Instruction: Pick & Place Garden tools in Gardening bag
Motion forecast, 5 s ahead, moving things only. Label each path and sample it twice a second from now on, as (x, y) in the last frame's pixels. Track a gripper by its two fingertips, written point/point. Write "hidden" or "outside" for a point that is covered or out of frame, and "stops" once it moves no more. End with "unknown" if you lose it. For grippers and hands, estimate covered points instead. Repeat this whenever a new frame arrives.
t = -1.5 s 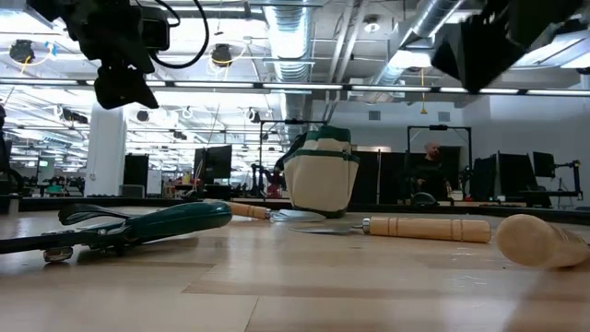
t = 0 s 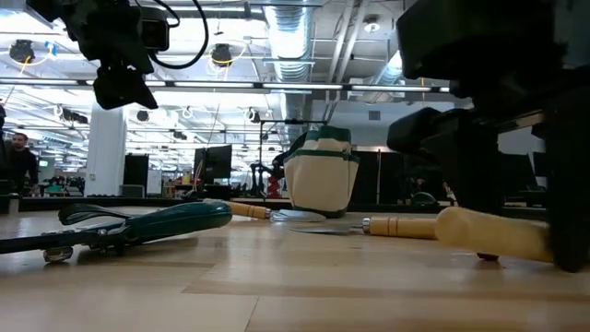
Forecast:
wooden-handled garden spade: (539, 240) (482, 182) (424, 124) (366, 66) (348, 105) (341, 101) (352, 105) (345, 111) (355, 97) (345, 103) (344, 117)
robot's left gripper: (150, 101)/(150, 75) (151, 101)/(150, 75) (151, 101)/(151, 75) (172, 98)/(179, 73) (194, 94)/(203, 72) (197, 97)/(207, 77) (198, 97)/(208, 76) (198, 97)/(209, 78) (200, 96)/(211, 79) (202, 93)/(213, 76) (204, 91)/(214, 73)
robot's right gripper: (582, 303)/(505, 285) (488, 253)/(473, 251) (342, 43)/(341, 47) (356, 54)/(356, 56) (342, 94)/(342, 96) (333, 92)/(333, 94) (352, 88)/(352, 90) (339, 96)/(338, 98) (350, 74)/(348, 77) (339, 89)/(339, 91) (338, 106)/(340, 108)

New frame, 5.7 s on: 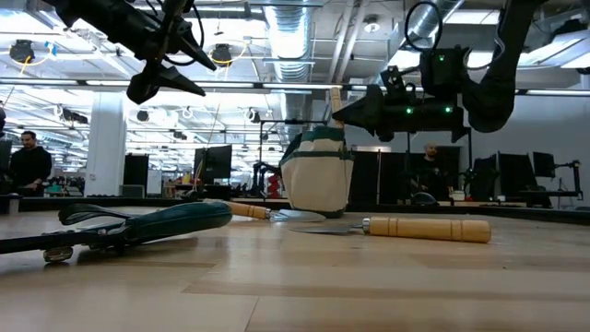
wooden-handled garden spade: (339, 131) (345, 142) (350, 152) (352, 162) stops
wide wooden-handled trowel: (265, 212) (265, 212) (265, 212) (265, 212) (265, 212) (265, 212) (265, 212) (265, 213) (264, 210) (265, 101) hidden
robot's left gripper: (205, 90)/(215, 72) (208, 86)/(217, 68) (208, 85)/(218, 67) (209, 85)/(217, 66) (211, 96)/(218, 77) (251, 146)/(255, 136) (258, 184)/(256, 181) (250, 216)/(247, 216) (245, 213)/(245, 213) (264, 104)/(264, 103) outside
robot's right gripper: (333, 116)/(334, 118) (330, 123)/(333, 126) (328, 122)/(336, 129) (341, 91)/(348, 96) (345, 78)/(347, 91) (378, 82)/(376, 100) (383, 81)/(379, 100) (387, 83)/(383, 102) (387, 82)/(383, 102) (363, 0)/(361, 25) outside

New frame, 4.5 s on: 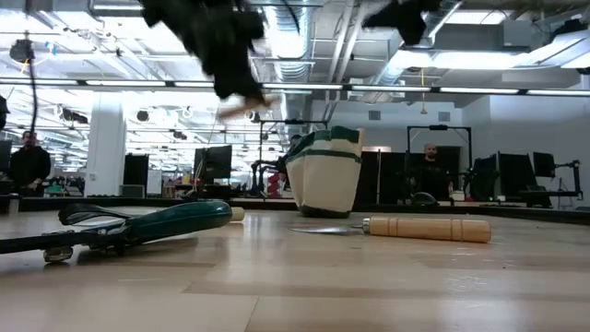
wide wooden-handled trowel: (265, 101) hidden hidden hidden hidden hidden (376, 20) (388, 96) (372, 103) (356, 105) (350, 106)
robot's left gripper: (264, 104)/(264, 103) outside outside outside outside outside outside (286, 74)/(286, 73) (289, 132)/(289, 132) stops
robot's right gripper: (363, 0)/(361, 25) outside outside outside outside outside (366, 11)/(367, 16) (377, 95)/(378, 98) (362, 100)/(363, 103) (344, 102)/(345, 105) (341, 104)/(343, 106)

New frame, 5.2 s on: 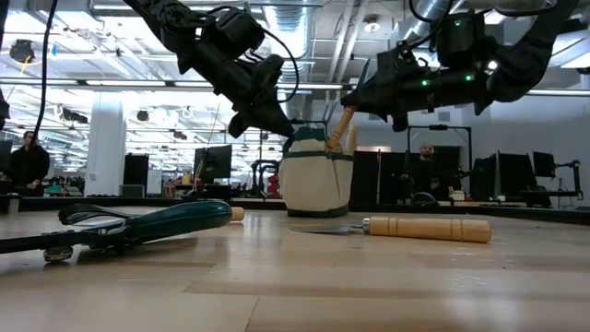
wooden-handled garden spade: (347, 163) (344, 162) (346, 164) (355, 167) (359, 165) stops
wide wooden-handled trowel: (350, 106) (341, 105) (340, 113) (353, 131) (362, 139) stops
wooden-handled garden tool: (164, 218) (164, 218) (164, 218) (164, 218) (164, 218) (164, 218) (164, 218) (164, 218) (164, 218) (167, 217) (180, 204)
cream and green gardening bag: (316, 172) (315, 172) (317, 172) (325, 172) stops
robot's left gripper: (291, 134)/(291, 134) (294, 131)/(294, 131) (295, 130)/(295, 130) (295, 130)/(295, 130) (283, 148)/(283, 148) (278, 138)/(281, 134) (212, 123)/(215, 109) (203, 173)/(208, 165) (222, 198)/(227, 193) (216, 231)/(218, 232) (237, 195)/(237, 195)
robot's right gripper: (340, 103)/(342, 106) (337, 101)/(339, 104) (321, 114)/(323, 117) (350, 141)/(352, 143) (349, 156)/(351, 158) (355, 130)/(360, 138) (389, 122)/(395, 134) (399, 133)/(406, 144) (401, 134)/(408, 146) stops

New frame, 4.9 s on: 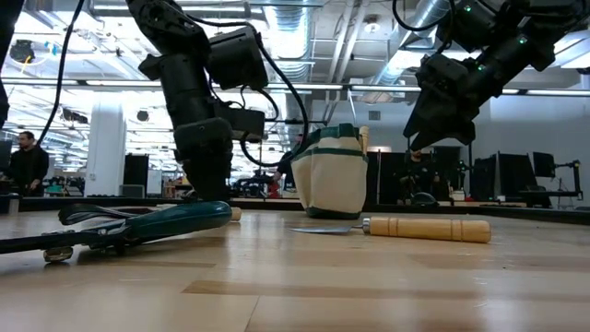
wooden-handled garden tool: (171, 215) (217, 158) (262, 101) (273, 115) (282, 126) (287, 130) (292, 134) (296, 138) (293, 145) (291, 153) (290, 156)
robot's left gripper: (222, 222)/(223, 222) (274, 57)/(275, 57) (265, 66)/(265, 66) (275, 79)/(275, 79) (282, 91)/(282, 91) (294, 89)/(294, 89) (299, 98)/(299, 98) (303, 107)/(303, 106) (305, 112)/(307, 110) (306, 114)/(311, 108) (286, 70)/(289, 56)

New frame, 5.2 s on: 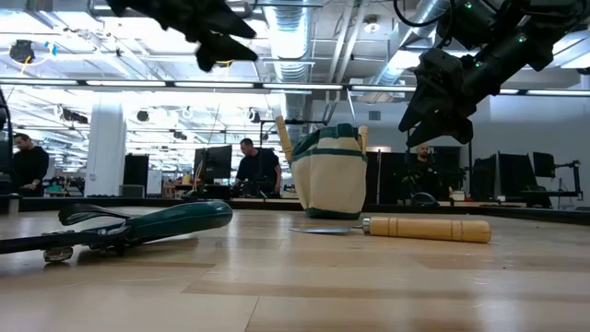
narrow wooden-handled trowel: (391, 229) (391, 229) (391, 229) (391, 229) (391, 229) (391, 229) (391, 229) (350, 172) (300, 102) (260, 43) (265, 34)
robot's left gripper: (256, 56)/(256, 39) (286, 46)/(278, 24) (388, 71)/(390, 48) (431, 119)/(437, 102) (434, 189)/(441, 181) (414, 208)/(418, 204) (399, 242)/(402, 244) (388, 214)/(388, 214) (333, 39)/(333, 39) (266, 39)/(266, 38) (280, 19)/(280, 19)
robot's right gripper: (399, 130)/(406, 144) (403, 135)/(411, 148) (431, 161)/(437, 170) (440, 150)/(444, 159) (444, 149)/(448, 159) (445, 149)/(448, 159) (443, 148)/(447, 158) (441, 147)/(445, 157) (420, 128)/(425, 142) (395, 94)/(400, 112) outside/(343, 18)

